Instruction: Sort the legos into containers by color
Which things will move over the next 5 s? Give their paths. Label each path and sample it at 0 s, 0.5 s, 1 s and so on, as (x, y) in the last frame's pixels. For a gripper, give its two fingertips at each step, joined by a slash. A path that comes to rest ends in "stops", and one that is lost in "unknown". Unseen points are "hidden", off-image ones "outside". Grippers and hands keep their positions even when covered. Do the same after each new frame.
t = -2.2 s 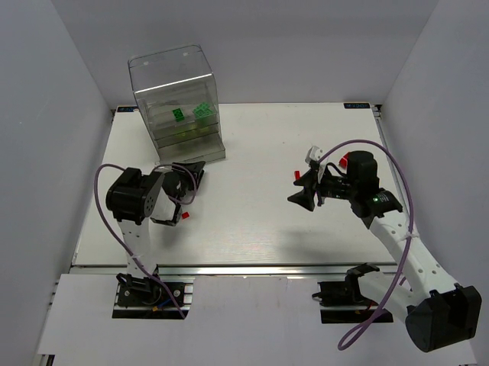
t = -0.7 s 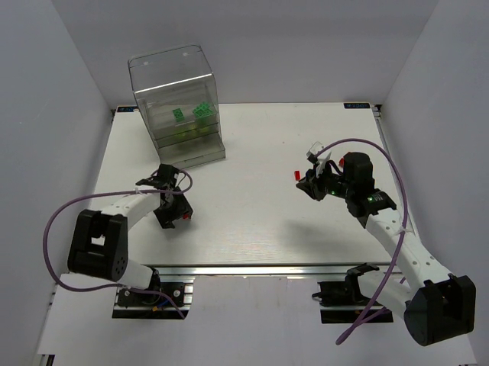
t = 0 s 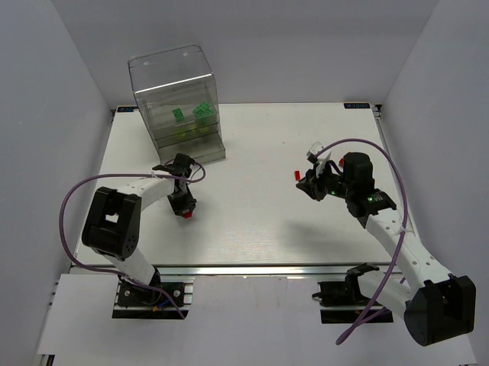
small square red lego: (187, 214) (190, 204) hidden (196, 155) hidden hidden hidden (196, 156) (196, 156) (196, 156) hidden
small red lego brick: hidden hidden hidden hidden hidden (313, 187) hidden (247, 148) hidden hidden (213, 146)
robot's left gripper: (184, 215)/(190, 213) (187, 208)/(192, 206) (187, 144)/(192, 141) (183, 146)/(197, 139) (197, 153)/(204, 152) (186, 159)/(205, 161) (185, 158)/(204, 161) (175, 156)/(195, 158) (161, 155)/(183, 156) (173, 156)/(186, 158) (234, 167)/(239, 167)
robot's right gripper: (296, 184)/(299, 181) (296, 184)/(299, 182) (297, 184)/(299, 182) (292, 191)/(302, 177) (299, 189)/(312, 177) (307, 193)/(319, 183) (312, 188)/(314, 185) (256, 154)/(257, 151) (209, 144)/(210, 141) (207, 142)/(211, 132) (304, 136)/(305, 136)

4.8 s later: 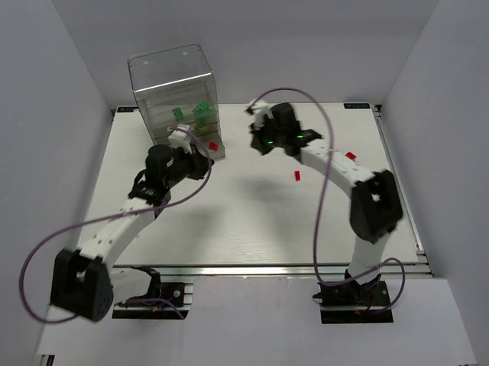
narrow red lego: (297, 175) (297, 175) hidden hidden hidden hidden hidden (202, 154) hidden hidden hidden
large red lego: (347, 159) (347, 159) (347, 159) (347, 159) (347, 159) (347, 159) (347, 159) (347, 159) (347, 159) (347, 159) (313, 155)
robot's left gripper: (214, 161)/(214, 161) (281, 164)/(295, 164) (283, 171)/(301, 171) (289, 170)/(298, 170) (276, 178)/(280, 179) (220, 149)/(224, 148) (196, 139)/(203, 138) (201, 146)/(201, 146) (203, 154)/(216, 156) (197, 152)/(211, 155) (197, 153)/(211, 155)
robot's right gripper: (253, 144)/(253, 144) (330, 153)/(346, 150) (339, 162)/(354, 161) (342, 163)/(355, 162) (341, 166)/(352, 164) (339, 168)/(349, 167) (339, 170)/(348, 168) (345, 170)/(357, 169) (345, 160)/(365, 167) (339, 149)/(359, 158) (345, 161)/(352, 164)

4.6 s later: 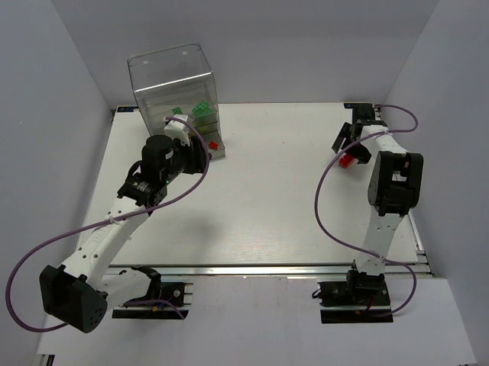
small red lego brick: (213, 146) (213, 146) (213, 146) (213, 146) hidden (213, 146) (213, 143) (212, 140) (212, 137) (210, 133) hidden
narrow red lego: hidden hidden hidden (202, 154) (202, 155) (202, 156) (202, 154) (202, 151) (202, 148) (200, 142) (199, 140)
large red lego: (347, 159) (298, 153) (250, 146) (213, 143) (207, 144) (202, 146) (202, 143) (203, 141) (203, 139) (201, 134) (200, 133)
clear plastic drawer: (190, 151) (190, 151) (190, 151) (190, 151) (190, 151) (190, 151) (190, 148) (189, 145) (188, 141) (186, 135) (186, 134)
robot's left gripper: (197, 152)/(211, 155) (196, 153)/(211, 155) (183, 153)/(198, 154) (164, 149)/(180, 148) (162, 149)/(179, 148) (180, 150)/(180, 150) (201, 185)/(201, 185) (196, 174)/(196, 174) (196, 156)/(196, 156) (193, 149)/(193, 149) (194, 150)/(194, 150)
robot's right gripper: (339, 153)/(359, 162) (342, 159)/(350, 163) (259, 145)/(264, 140) (218, 151)/(218, 142) (204, 149)/(204, 131) (228, 146)/(228, 146) (295, 163)/(295, 163) (306, 165)/(306, 165) stops

